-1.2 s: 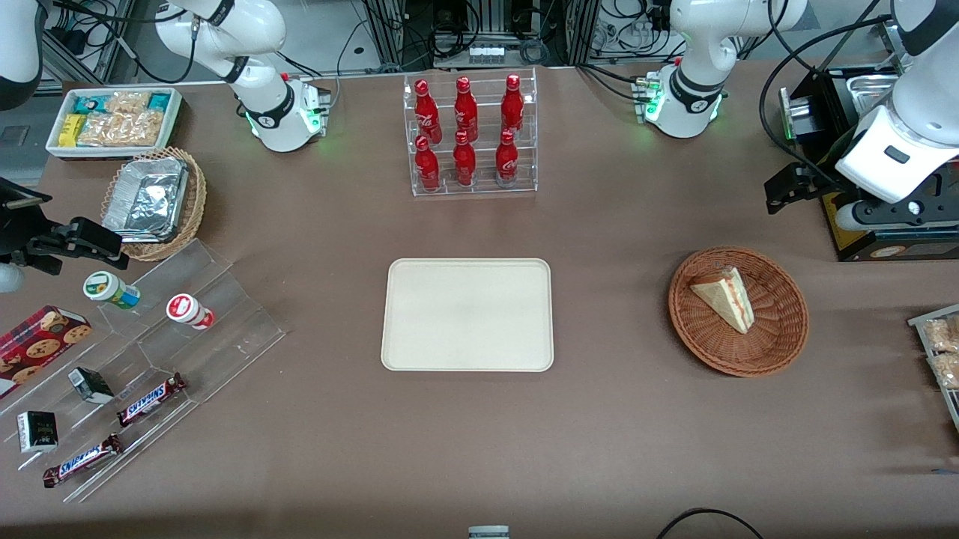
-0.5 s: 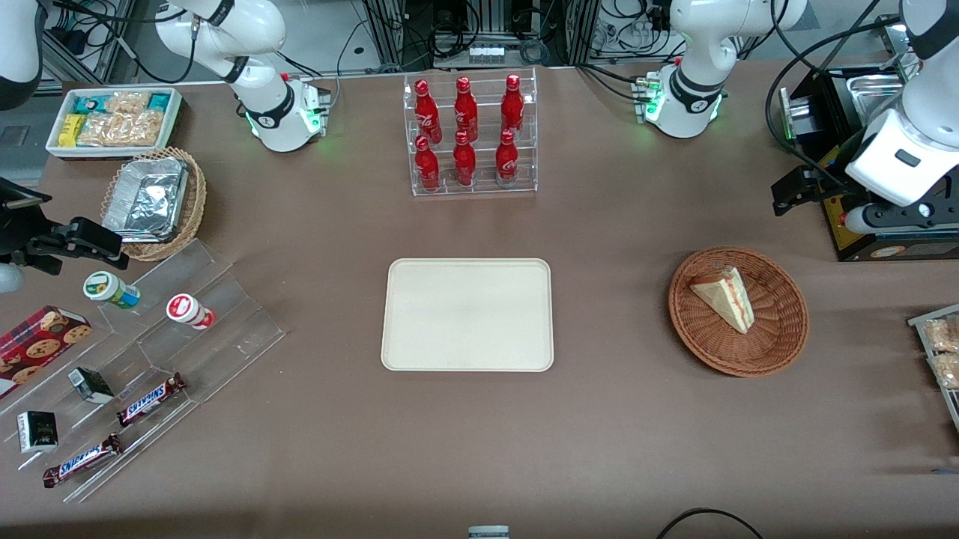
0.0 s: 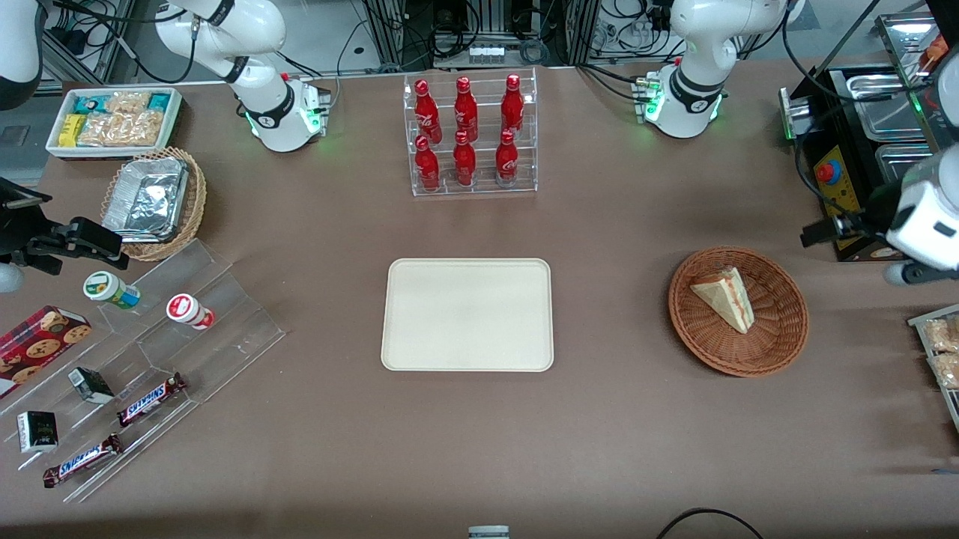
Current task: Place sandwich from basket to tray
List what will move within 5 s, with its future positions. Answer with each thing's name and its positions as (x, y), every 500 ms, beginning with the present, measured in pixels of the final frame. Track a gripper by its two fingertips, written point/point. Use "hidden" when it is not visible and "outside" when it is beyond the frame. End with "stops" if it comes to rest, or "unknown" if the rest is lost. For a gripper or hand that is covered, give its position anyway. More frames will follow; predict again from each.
gripper: (806, 240)/(861, 228) (793, 276)/(839, 259) (767, 297)/(803, 273) (739, 301)/(768, 275) (719, 304)/(746, 278) (712, 304)/(734, 283) (716, 300)/(728, 288) (729, 303)/(742, 293) (628, 309)/(643, 303) (551, 297)/(567, 295) (520, 305)/(537, 305)

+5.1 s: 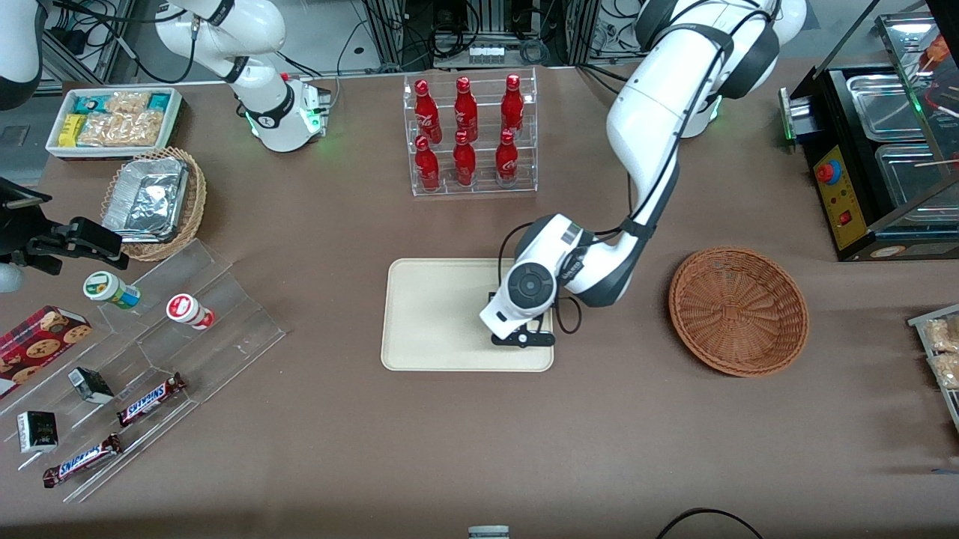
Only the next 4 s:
gripper: (513, 304)/(530, 304) (501, 303)/(520, 303) (494, 314)/(531, 311) (589, 319)/(636, 307) (722, 288)/(773, 272) (777, 228)/(833, 217) (785, 210)/(846, 202) (796, 200)/(859, 196) (791, 200)/(854, 196)

